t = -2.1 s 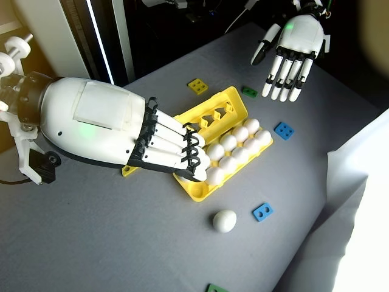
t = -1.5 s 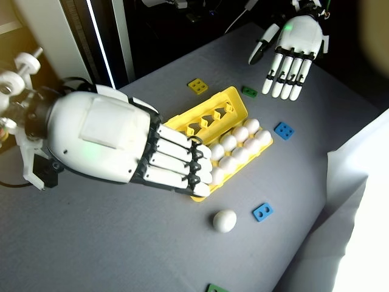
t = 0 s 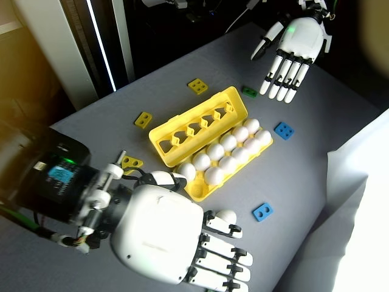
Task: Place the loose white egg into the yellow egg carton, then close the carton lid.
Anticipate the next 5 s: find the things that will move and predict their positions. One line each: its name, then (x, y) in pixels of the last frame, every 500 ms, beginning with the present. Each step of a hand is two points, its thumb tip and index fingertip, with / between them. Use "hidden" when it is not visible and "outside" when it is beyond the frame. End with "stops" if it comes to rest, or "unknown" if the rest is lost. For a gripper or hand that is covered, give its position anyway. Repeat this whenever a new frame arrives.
left robot hand: (185, 181)/(241, 235) (194, 194)/(240, 231) (204, 206)/(239, 227) (209, 212)/(240, 224) (212, 214)/(242, 222) (215, 215)/(244, 221) (215, 216)/(243, 221) (215, 216)/(242, 222) (215, 217)/(240, 223) (214, 217)/(237, 222) (214, 217)/(237, 222)
right robot hand: (252, 59)/(261, 93) (246, 54)/(251, 88) (241, 49)/(241, 84) (239, 47)/(236, 82) (238, 48)/(235, 83) (238, 49)/(235, 83) stops

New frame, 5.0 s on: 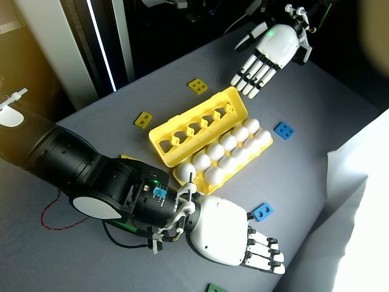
left robot hand: (214, 217)/(237, 222) (214, 217)/(237, 222) (204, 214)/(229, 221) (197, 202)/(222, 208) (191, 185)/(216, 188) (188, 185)/(213, 188) (190, 182)/(215, 186) (193, 180)/(220, 184) (196, 178)/(225, 182) (207, 159)/(248, 178) (207, 155)/(272, 192)

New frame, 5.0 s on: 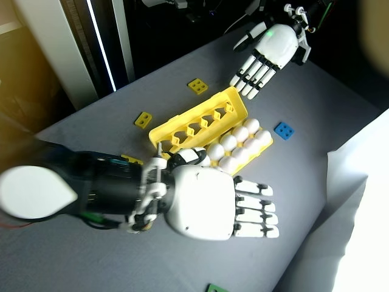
yellow egg carton lid: (198, 127) (198, 127) (198, 126) (202, 125) (212, 129) (222, 141) (225, 156) stops
left robot hand: (207, 155)/(272, 192) (174, 132)/(242, 178) (146, 115)/(218, 166) (136, 103)/(212, 151) (140, 91)/(215, 132) (142, 87)/(215, 125) (142, 86)/(215, 124) (142, 85)/(215, 123) (142, 86)/(214, 121) (140, 88)/(213, 120) (142, 94)/(208, 122)
right robot hand: (233, 49)/(231, 85) (227, 49)/(224, 85) (221, 50)/(217, 87) (218, 51)/(214, 91) (220, 53)/(217, 93) (226, 61)/(226, 101) (231, 78)/(234, 118) (234, 60)/(238, 99) (239, 41)/(243, 79) (245, 21)/(250, 58) (240, 23)/(243, 58)

